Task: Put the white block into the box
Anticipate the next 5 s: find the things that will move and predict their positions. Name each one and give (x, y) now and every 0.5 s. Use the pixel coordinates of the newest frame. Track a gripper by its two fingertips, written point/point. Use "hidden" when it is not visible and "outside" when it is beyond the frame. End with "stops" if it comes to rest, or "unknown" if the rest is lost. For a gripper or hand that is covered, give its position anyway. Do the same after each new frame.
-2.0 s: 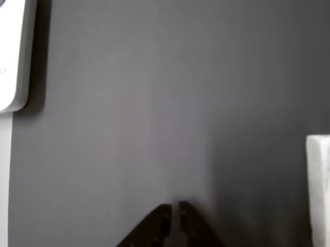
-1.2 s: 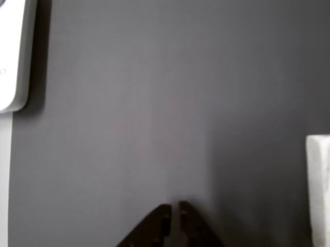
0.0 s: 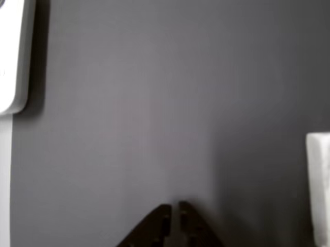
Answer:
white block: (320, 189) (278, 158) (237, 135) (198, 141) (170, 148) (157, 159) (144, 169) (126, 179) (128, 189) (130, 195) (131, 199)
black gripper: (168, 205)/(183, 202) (168, 206)/(183, 203) (168, 206)/(183, 203) (168, 206)/(183, 203) (156, 205)/(183, 203) (128, 203)/(183, 202) (100, 201)/(183, 202) (45, 210)/(182, 201) (46, 210)/(182, 201) (54, 207)/(182, 201) (63, 205)/(182, 201)

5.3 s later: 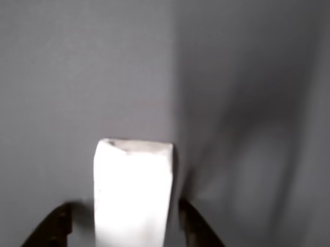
white block: (133, 202) (141, 202) (150, 202) (152, 202) (152, 202) (152, 202) (152, 202) (152, 202) (152, 202) (147, 203) (137, 198)
black gripper: (69, 203)/(183, 201) (91, 202)/(184, 201) (113, 200)/(186, 202) (117, 200)/(187, 202) (117, 200)/(187, 202) (117, 200)/(187, 202) (117, 200)/(187, 202) (117, 200)/(187, 202) (116, 200)/(186, 202) (102, 201)/(184, 202) (62, 206)/(182, 201)

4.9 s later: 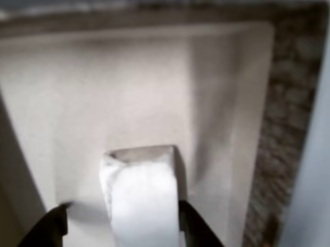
white block: (143, 205) (113, 171) (136, 146) (207, 151) hidden hidden hidden hidden hidden hidden hidden
black gripper: (63, 205)/(182, 201) (58, 207)/(181, 201) (58, 207)/(181, 201) (94, 202)/(182, 201) (146, 203)/(182, 202) (168, 205)/(183, 202) stops

